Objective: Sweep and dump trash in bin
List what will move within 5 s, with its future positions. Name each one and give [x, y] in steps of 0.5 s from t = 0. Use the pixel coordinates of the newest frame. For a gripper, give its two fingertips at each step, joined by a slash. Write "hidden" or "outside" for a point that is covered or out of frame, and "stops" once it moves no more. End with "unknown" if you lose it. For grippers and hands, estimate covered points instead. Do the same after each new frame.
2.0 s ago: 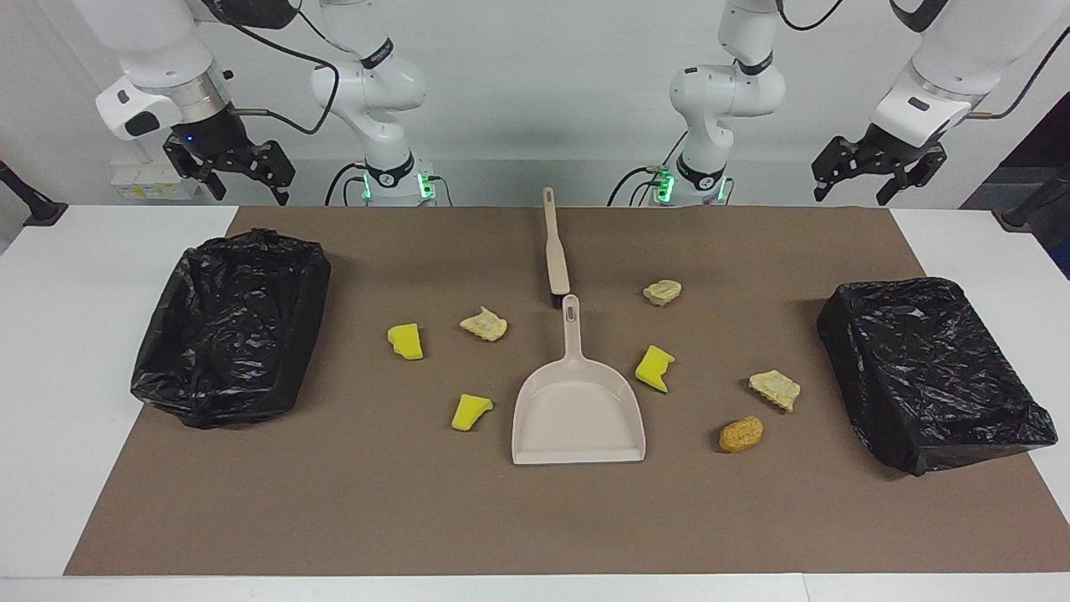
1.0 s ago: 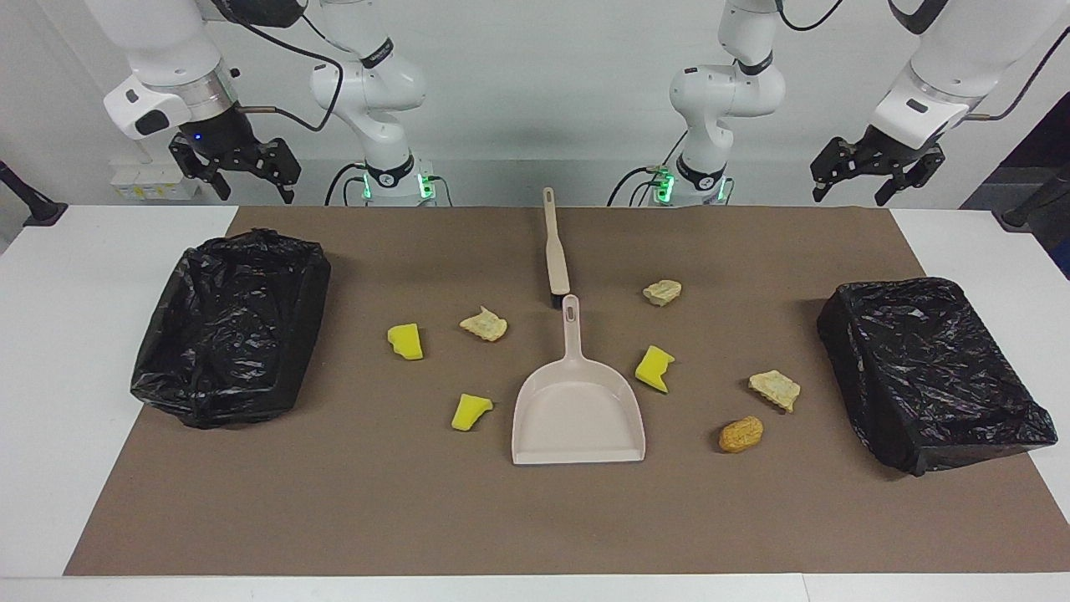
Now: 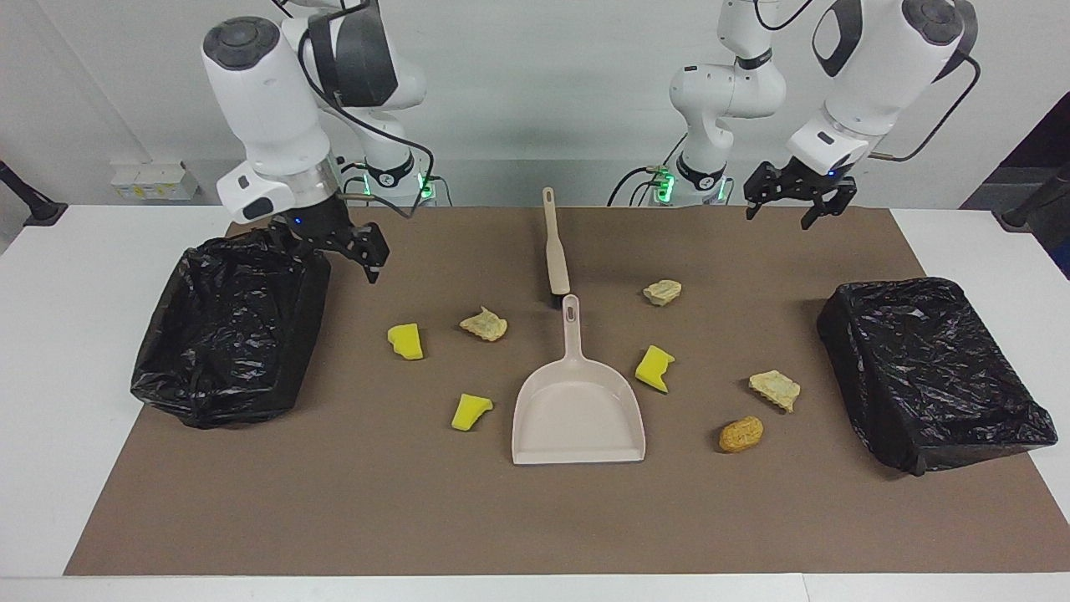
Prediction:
pale pink dustpan: [577, 401] [577, 401] [577, 401] [577, 401] [577, 401] [572, 402] [545, 403] [514, 392] [476, 373] [524, 354] [543, 340]
beige hand brush: [555, 249] [555, 249] [555, 249] [555, 249] [555, 249] [557, 249] [566, 247] [592, 247] [648, 260] [779, 315] [803, 355]
robot's left gripper: [745, 216]/[795, 225] [669, 224]/[716, 233] [594, 229]/[636, 240] [553, 218]/[592, 228] [538, 223]/[576, 231] [549, 230]/[561, 233] [563, 223]/[574, 225] [608, 224]/[619, 223] [676, 245]/[688, 243] [773, 280]/[786, 279] [781, 342]/[794, 344]
robot's right gripper: [327, 281]/[382, 289] [437, 333]/[487, 342] [502, 323]/[551, 329] [549, 343]/[595, 348] [563, 339]/[595, 342] [563, 341]/[579, 342] [519, 336]/[536, 335] [433, 321]/[449, 312] [407, 327]/[417, 313] [460, 338]/[466, 324] [481, 325]/[485, 311]

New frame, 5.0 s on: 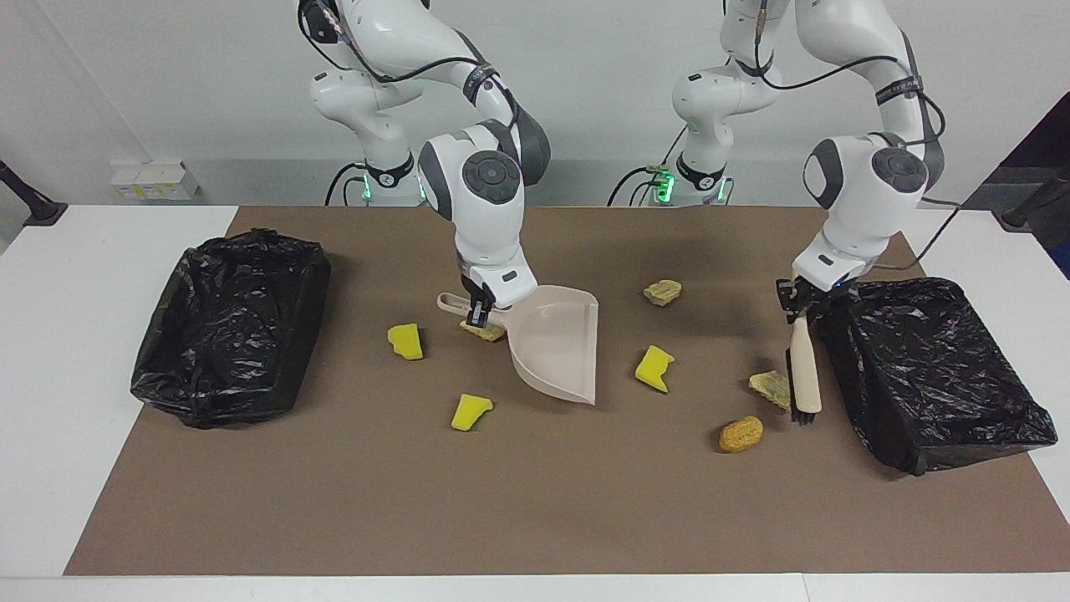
beige hand brush: [802, 358] [764, 392] [670, 368] [607, 331] [643, 318] [670, 344] [655, 391] [647, 335] [663, 355] [647, 386] [649, 387]
yellow sponge piece: [654, 368] [654, 368] [629, 357] [565, 344] [546, 341] stops
pale bread wedge: [774, 390] [755, 404] [679, 383] [607, 348] [587, 336] stops
golden brown nugget: [741, 435] [726, 435] [637, 418] [617, 425] [618, 428] [619, 428] [617, 428] [619, 431] [615, 428] stops
robot's left gripper: [779, 346]/[792, 348] [728, 354]/[741, 359] [678, 331]/[690, 337] [610, 293]/[621, 299] [644, 273]/[657, 277] [680, 322]/[692, 326] [664, 351]/[676, 357] [669, 297]/[679, 304] [680, 316]/[692, 323] [654, 354]/[667, 360] [669, 335]/[681, 341]

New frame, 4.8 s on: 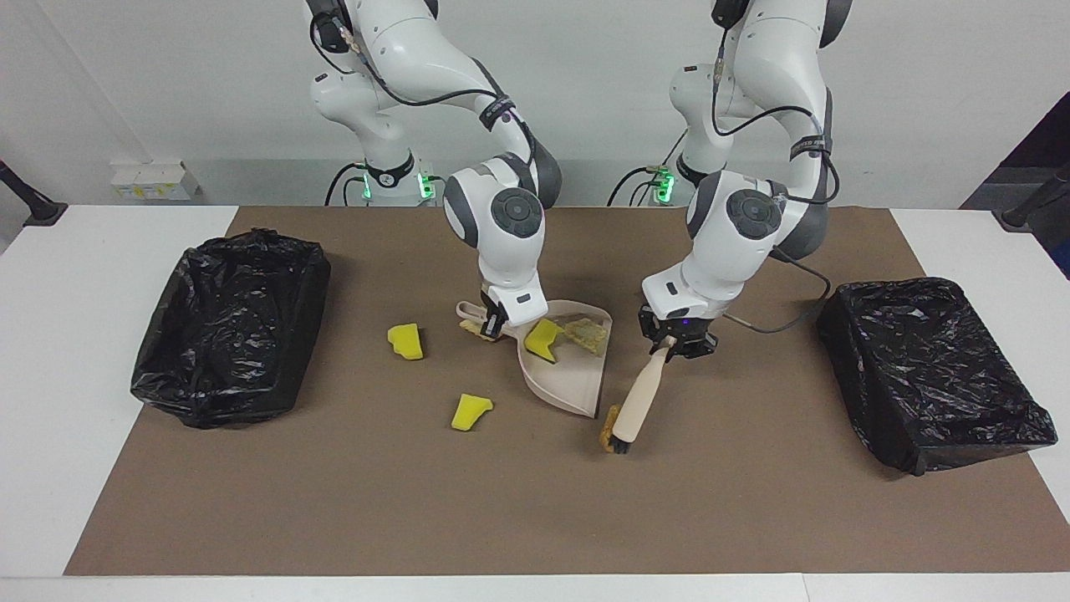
pale pink dustpan: [555, 351] [553, 355] [555, 357] [560, 355] [560, 355] [561, 354] [566, 349] [555, 341] [552, 327] stops
beige hand brush: [642, 393] [662, 377] [667, 379] [644, 388] [621, 349] [632, 310] [680, 282] [711, 260] [688, 263] [660, 275] [638, 287]
pale bread wedge: [583, 334] [585, 341] [588, 343] [594, 341] [594, 341] [594, 340] [594, 331] [582, 318] [577, 305] stops
golden brown nugget: [612, 428] [611, 421] [610, 418] [604, 418] [593, 393] [576, 366] [574, 355] [568, 345] [564, 330] stops
small pale bread chunk: hidden hidden [662, 293] hidden hidden [662, 293] [662, 293] [662, 293] [662, 293] [639, 301] [617, 309]
robot's left gripper: [660, 349]/[673, 355] [684, 324]/[696, 330] [694, 361]/[707, 367] [653, 346]/[664, 353] [638, 292]/[648, 300] [623, 267]/[633, 275] [682, 240]/[696, 242] [695, 219]/[707, 216] [663, 232]/[673, 229] [634, 247]/[644, 244] [611, 260]/[621, 257]

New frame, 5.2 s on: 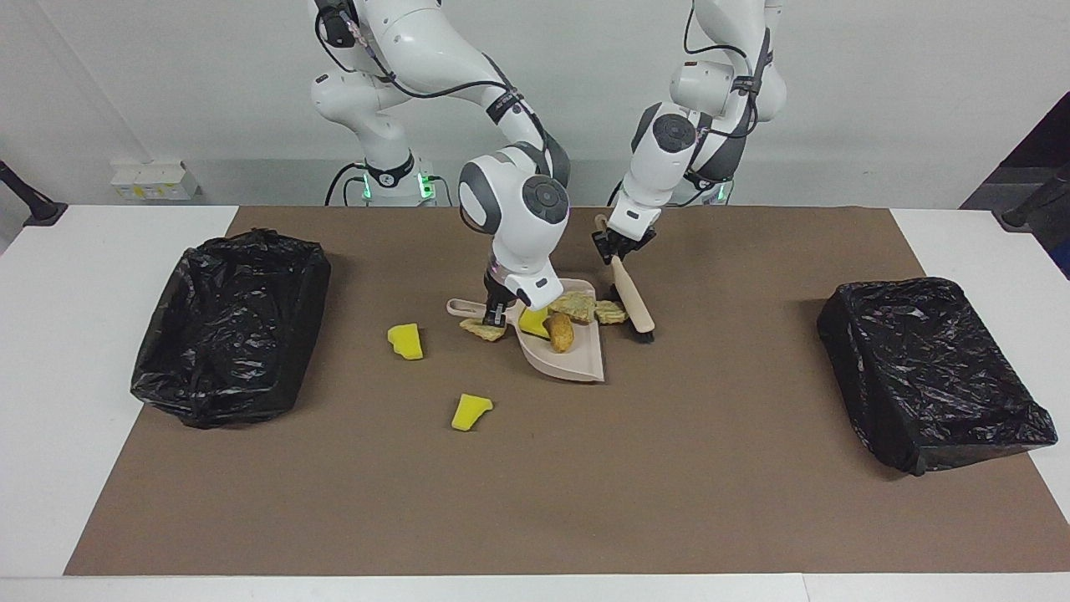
pale pink dustpan: [548, 328] [545, 333] [545, 333] [545, 333] [543, 335] [498, 327] [367, 290] [215, 268] [177, 289] [177, 292] [166, 239]
beige hand brush: [630, 291] [591, 293] [579, 297] [590, 306] [631, 306] [713, 306] [721, 307] [724, 308] [663, 283] [627, 278] [604, 271]
yellow sponge piece: [535, 321] [530, 326] [530, 326] [530, 326] [528, 327] [484, 315] [356, 275] [203, 253] [175, 280] [213, 295] [232, 309]
pale bread wedge: [573, 306] [560, 308] [555, 308] [555, 308] [557, 311] [520, 306] [398, 268] [248, 251] [226, 280] [270, 298] [283, 302]
golden brown nugget: [560, 331] [557, 334] [554, 338] [557, 338] [553, 341] [503, 335] [370, 299] [213, 278] [196, 303] [241, 325] [232, 337]
small pale bread chunk: [610, 311] [576, 314] [567, 321] [570, 323] [572, 326] [533, 323] [403, 294] [253, 284] [267, 334] stops
robot's left gripper: [604, 263]/[614, 261] [568, 261]/[579, 261] [557, 262]/[568, 262] [564, 268]/[575, 268] [632, 269]/[643, 268] [704, 272]/[716, 271] [704, 271]/[716, 270] [703, 270]/[715, 269] [646, 245]/[659, 245] [595, 244]/[606, 244] [585, 242]/[595, 241]
robot's right gripper: [488, 324]/[489, 311] [485, 328]/[487, 314] [485, 328]/[487, 314] [485, 328]/[487, 314] [482, 330]/[485, 316] [455, 315]/[461, 301] [326, 267]/[335, 252] [116, 240]/[129, 225] [85, 265]/[95, 249] [95, 272]/[102, 255] [68, 202]/[77, 184]

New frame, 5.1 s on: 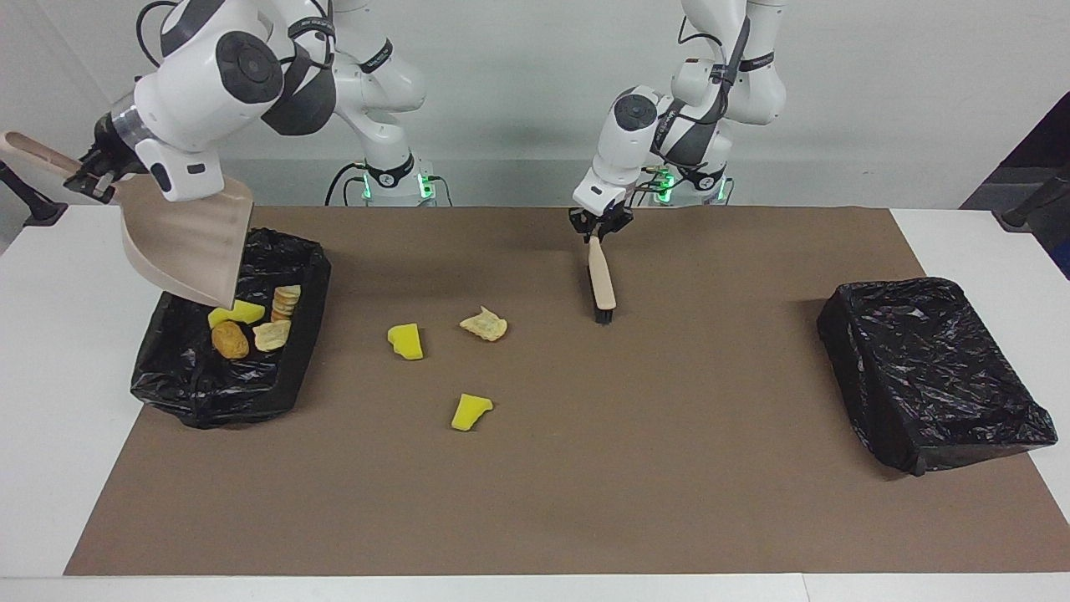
pale pink dustpan: [164, 226] [244, 251] [399, 313] [487, 361] [527, 389] [589, 401] stops
robot's left gripper: [585, 242]/[596, 242] [591, 241]/[627, 238] [658, 256]/[702, 255] [728, 271]/[775, 273] [748, 254]/[798, 258] [765, 240]/[817, 243] [788, 227]/[842, 229] [792, 221]/[847, 223] stops
robot's right gripper: [72, 187]/[81, 169] [199, 206]/[212, 193] [344, 261]/[360, 252] [442, 312]/[458, 304] [539, 336]/[556, 332] [588, 334]/[604, 333] [585, 336]/[601, 336] [576, 340]/[603, 337] [564, 307]/[612, 301] [576, 236]/[620, 232] [575, 212]/[615, 207]

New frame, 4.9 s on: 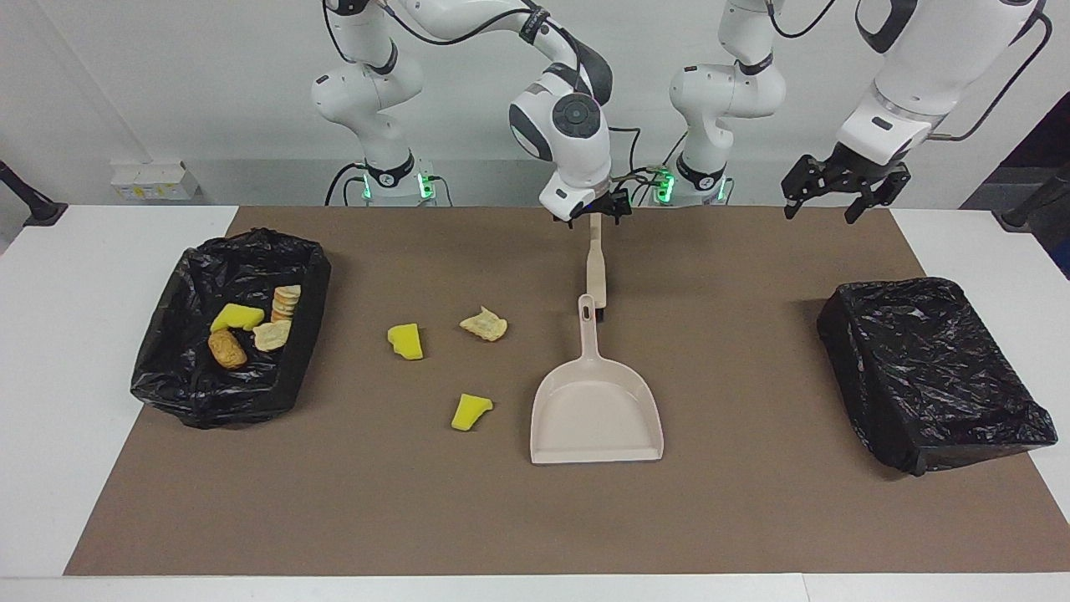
beige hand brush: [595, 266] [595, 266] [597, 266] [599, 266] [566, 212] [468, 217] [369, 281] [346, 322] [372, 326] [424, 329] [446, 323]
yellow sponge piece: [405, 341] [405, 341] [405, 341] [405, 341] [405, 341] [405, 341] [405, 341] [405, 341] [413, 343] [447, 350] [473, 351]
robot's left gripper: [795, 214]/[851, 218] [798, 216]/[854, 221] [810, 216]/[865, 219] [815, 208]/[870, 211] [815, 204]/[870, 207] [811, 202]/[867, 206] [722, 246]/[775, 253] [626, 299]/[674, 305] [568, 321]/[613, 325] [570, 323]/[602, 325] [577, 327]/[592, 327]
robot's right gripper: [573, 212]/[613, 208] [573, 221]/[612, 216] [586, 224]/[601, 222] [589, 221]/[600, 219] [562, 145]/[574, 142] [458, 157]/[471, 155] [350, 238]/[364, 238] [354, 265]/[367, 265] [410, 278]/[423, 277] [443, 271]/[455, 269] [387, 297]/[400, 291]

